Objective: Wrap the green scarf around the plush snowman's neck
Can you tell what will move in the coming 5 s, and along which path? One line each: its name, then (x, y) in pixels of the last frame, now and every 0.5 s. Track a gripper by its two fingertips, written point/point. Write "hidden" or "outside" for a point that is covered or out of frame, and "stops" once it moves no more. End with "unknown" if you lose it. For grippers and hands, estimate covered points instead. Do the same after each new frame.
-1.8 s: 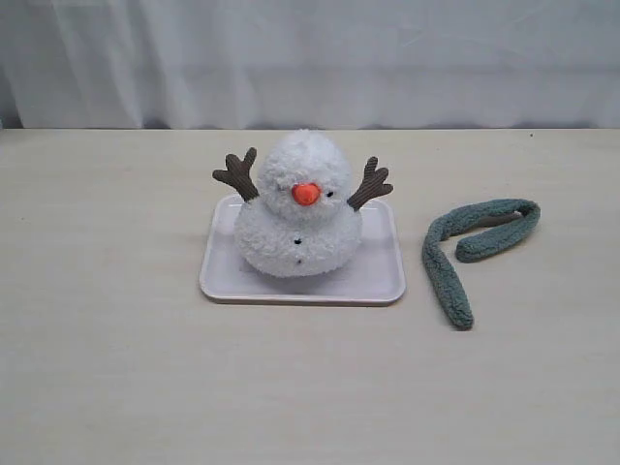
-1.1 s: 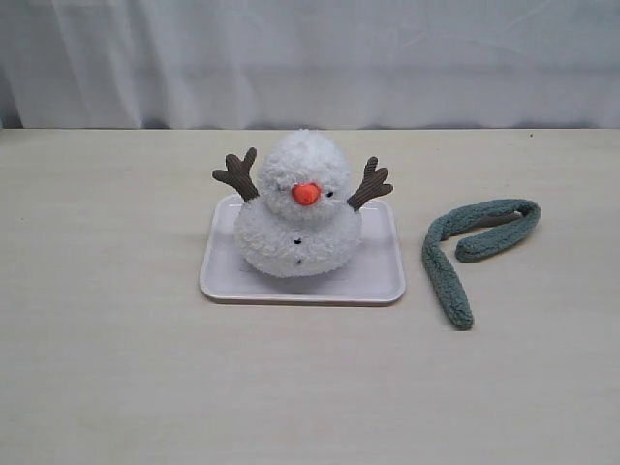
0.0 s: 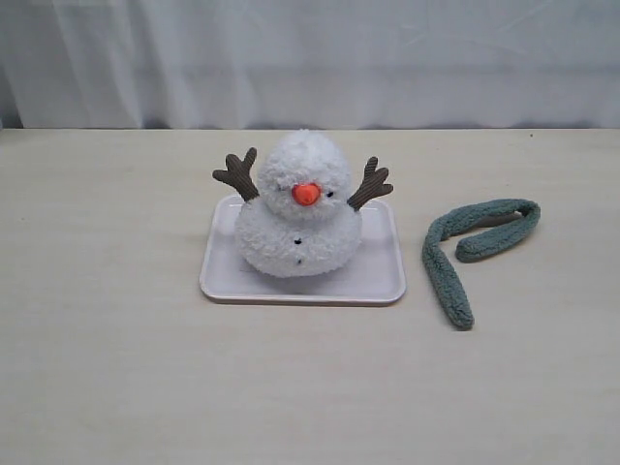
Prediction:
green scarf: (473, 248) (473, 248) (473, 248) (473, 248) (472, 249) (472, 249) (475, 248) (489, 170) (496, 122) (492, 96) (439, 124)
robot's right gripper: outside (560, 220)/(616, 224) (505, 186)/(547, 176) (490, 222)/(504, 190) (487, 215)/(500, 181) (496, 216)/(506, 180) (498, 220)/(501, 207) (511, 119)/(514, 117) outside outside outside

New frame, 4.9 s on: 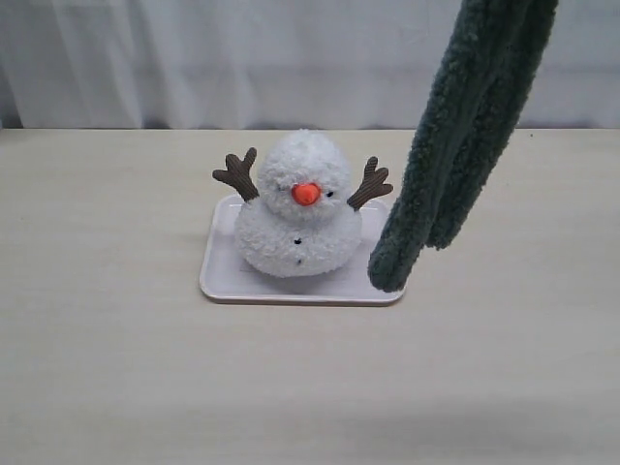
green scarf: (465, 111) (333, 176) (286, 171) (282, 158) (292, 149) (296, 171) (296, 189) (295, 187) (295, 179) (295, 190) (295, 194)
robot's right gripper: outside (368, 60)/(372, 57) (281, 99)/(285, 96) (261, 95)/(265, 92) (326, 74)/(329, 72) (330, 133)/(333, 131) (339, 141)/(342, 139) (317, 142)/(354, 126) (318, 136)/(358, 121) (288, 144)/(325, 140) (285, 143)/(321, 145)

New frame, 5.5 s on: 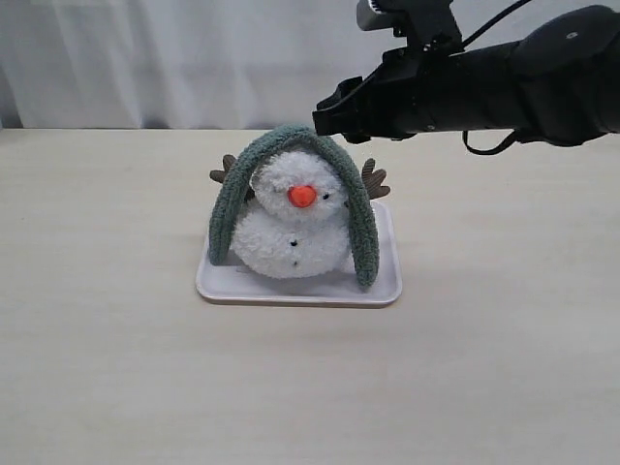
white plush snowman: (296, 210) (296, 210) (296, 210) (296, 210) (296, 210) (296, 210) (295, 209) (293, 206) (291, 207) (284, 210) (286, 211)
robot's right gripper: (317, 117)/(354, 108) (342, 83)/(364, 74) (491, 155)/(497, 152) (393, 198)/(411, 188) (331, 141)/(350, 132) (294, 129)/(305, 109) (302, 135)/(314, 114) (291, 150)/(303, 132) (311, 135)/(325, 118) (309, 154)/(321, 137) (318, 137)/(333, 120)

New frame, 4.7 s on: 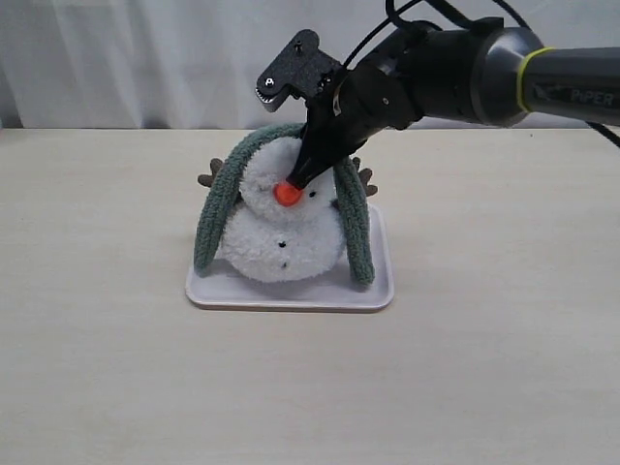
robot's right gripper: (311, 150)/(324, 133) (312, 151)/(333, 132) (307, 144)/(342, 119) (331, 160)/(369, 140) (315, 155)/(351, 145) (298, 88)/(337, 80) (267, 107)/(270, 105) (281, 131)/(284, 128) (282, 140)/(285, 138) (292, 144)/(294, 141) (213, 149)/(215, 146)

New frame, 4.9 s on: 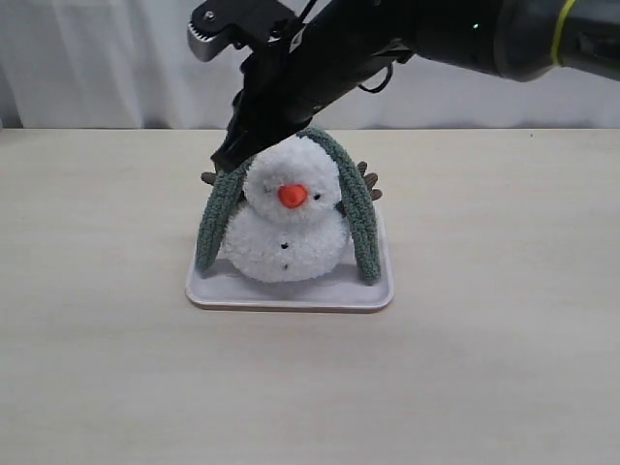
green scarf: (290, 195) (290, 195) (290, 196) (293, 201) (295, 197) (295, 196) (295, 196) (292, 196) (291, 203) (302, 205) (307, 205)
robot's right gripper: (236, 136)/(239, 133) (228, 144)/(231, 141) (242, 171)/(245, 168) (241, 195)/(244, 193) (204, 195)/(207, 192) (206, 246)/(207, 201) (217, 243)/(205, 194) (225, 231)/(224, 227) (221, 256)/(221, 251) (265, 259)/(264, 255) (269, 267)/(268, 254)

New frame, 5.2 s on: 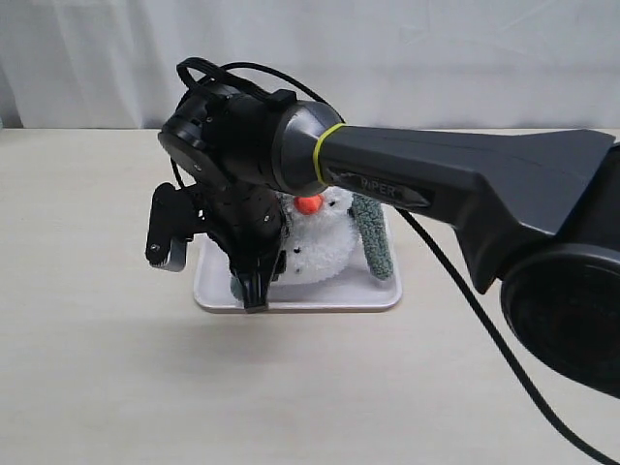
green scarf: (307, 204) (309, 210) (309, 210) (309, 211) (309, 215) (308, 212) (306, 208) (303, 207) (305, 203) (295, 187) (286, 179)
robot's right gripper: (267, 279)/(267, 245) (228, 280)/(236, 238) (247, 143)/(266, 127) (308, 139)/(311, 138) (296, 154)/(299, 152) (296, 148)/(303, 144) (356, 217)/(388, 197) (359, 244)/(364, 241) (364, 229)/(366, 226) (354, 163)/(358, 162) (338, 125)/(341, 124)

